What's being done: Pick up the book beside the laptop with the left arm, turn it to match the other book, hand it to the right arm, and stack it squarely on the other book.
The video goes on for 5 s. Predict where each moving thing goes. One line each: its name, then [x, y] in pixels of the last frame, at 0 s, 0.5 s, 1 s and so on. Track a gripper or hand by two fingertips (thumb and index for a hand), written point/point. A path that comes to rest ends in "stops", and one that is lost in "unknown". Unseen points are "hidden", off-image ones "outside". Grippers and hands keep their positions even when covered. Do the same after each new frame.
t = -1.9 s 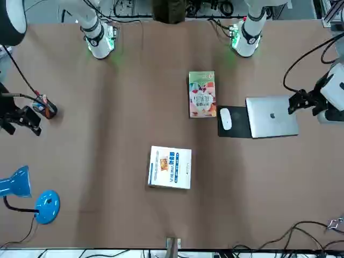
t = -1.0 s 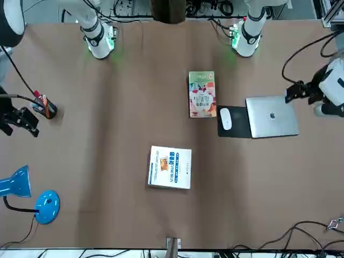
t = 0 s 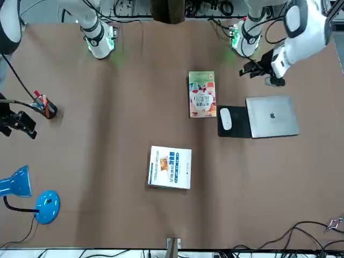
colorful book with green band: [202, 94] [202, 94] [202, 94] [202, 94] [202, 94] [202, 94] [202, 95] [200, 99] [201, 108] [202, 118] [206, 126]
right gripper: [240, 75]/[244, 67] [231, 80]/[235, 73] [223, 82]/[227, 78] [216, 80]/[219, 82] [211, 81]/[216, 83] [209, 84]/[213, 85] [208, 86]/[212, 85] [208, 90]/[212, 90] [209, 98]/[213, 97] [211, 106]/[215, 106] [218, 114]/[221, 115]

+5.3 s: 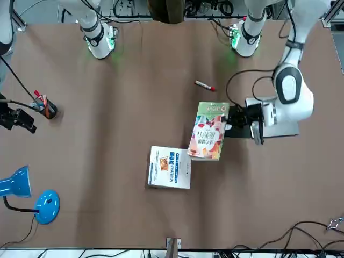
colorful book with green band: [209, 131] [208, 147] [202, 158] [191, 160] [183, 157] [178, 155] [176, 154] [176, 153] [176, 155] [175, 160] [174, 165]
left gripper: [34, 133]/[36, 128] [32, 134]/[34, 129] [28, 134]/[30, 129] [24, 133]/[26, 128] [26, 133]/[28, 129] [29, 134]/[32, 129] [39, 138]/[41, 133] [60, 147]/[62, 143] [75, 151]/[78, 146] [81, 155]/[84, 150] [87, 159]/[89, 154]
right gripper: [221, 119]/[224, 120] [221, 137]/[224, 139] [216, 151]/[219, 154] [204, 155]/[207, 158] [195, 154]/[198, 157] [191, 153]/[194, 155] [189, 153]/[192, 155] [189, 152]/[191, 155] [189, 155]/[192, 157] [188, 160]/[191, 162] [187, 164]/[190, 167]

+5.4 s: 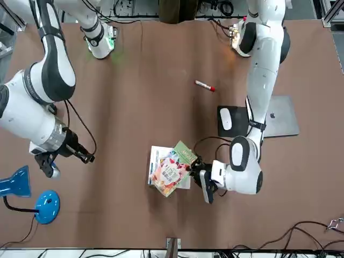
left gripper: [91, 162]/[94, 157] [94, 162]/[96, 157] [97, 161]/[100, 156] [104, 160]/[106, 155] [119, 165]/[123, 161] [138, 166]/[143, 163] [158, 167]/[162, 164] [179, 167]/[182, 164] [182, 167]/[185, 164] [181, 172]/[184, 169] [178, 177]/[181, 175]
right gripper: [186, 168]/[189, 170] [184, 167]/[187, 169] [183, 164]/[187, 168] [184, 155]/[187, 177] [194, 153]/[200, 171] [215, 146]/[221, 156] [240, 139]/[243, 138] [264, 132]/[264, 119] [285, 121]/[286, 108] [288, 114]/[290, 100] [284, 108]/[286, 93]

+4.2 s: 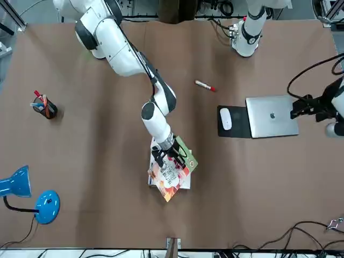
colorful book with green band: [173, 168] [170, 171] [168, 174] [167, 176] [167, 176] [167, 176] [167, 176] [167, 174] [169, 171] [170, 169] [172, 167]
left gripper: [183, 168]/[186, 166] [180, 174]/[183, 171] [177, 180]/[179, 177] [175, 183]/[177, 181] [173, 184]/[175, 181] [163, 191]/[167, 188] [151, 193]/[155, 190] [151, 187]/[156, 184] [153, 180]/[157, 177] [154, 176]/[157, 174] [157, 174]/[161, 171]
right gripper: [291, 118]/[293, 104] [287, 112]/[289, 97] [282, 105]/[284, 91] [279, 101]/[281, 86] [283, 102]/[284, 87] [285, 102]/[285, 88] [285, 102]/[285, 88] [284, 102]/[284, 88] [282, 102]/[282, 87] stops

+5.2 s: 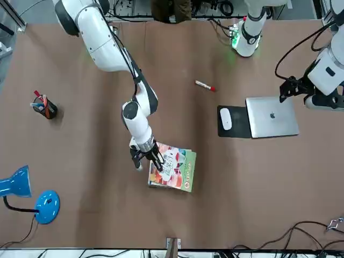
left gripper: [160, 172]/[163, 169] [159, 173]/[162, 170] [159, 172]/[162, 169] [161, 171]/[165, 169] [170, 171]/[173, 169] [179, 171]/[182, 169] [182, 171]/[185, 169] [183, 170]/[186, 168] stops

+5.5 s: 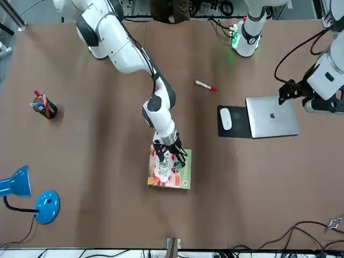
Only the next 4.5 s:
left gripper: [183, 167]/[185, 164] [182, 166]/[185, 164] [182, 166]/[184, 164] [163, 176]/[166, 173] [140, 188]/[143, 184] [117, 199]/[120, 195] [75, 183]/[78, 178] [37, 152]/[40, 147] [31, 125]/[33, 119] [27, 125]/[29, 119]
hand on the left: outside outside outside outside outside outside outside [166, 4]/[164, 8] [160, 9]/[160, 14] [169, 17]/[168, 21]
hand on the right: outside outside outside outside outside outside outside outside [191, 6]/[193, 9] [196, 15]/[198, 18]

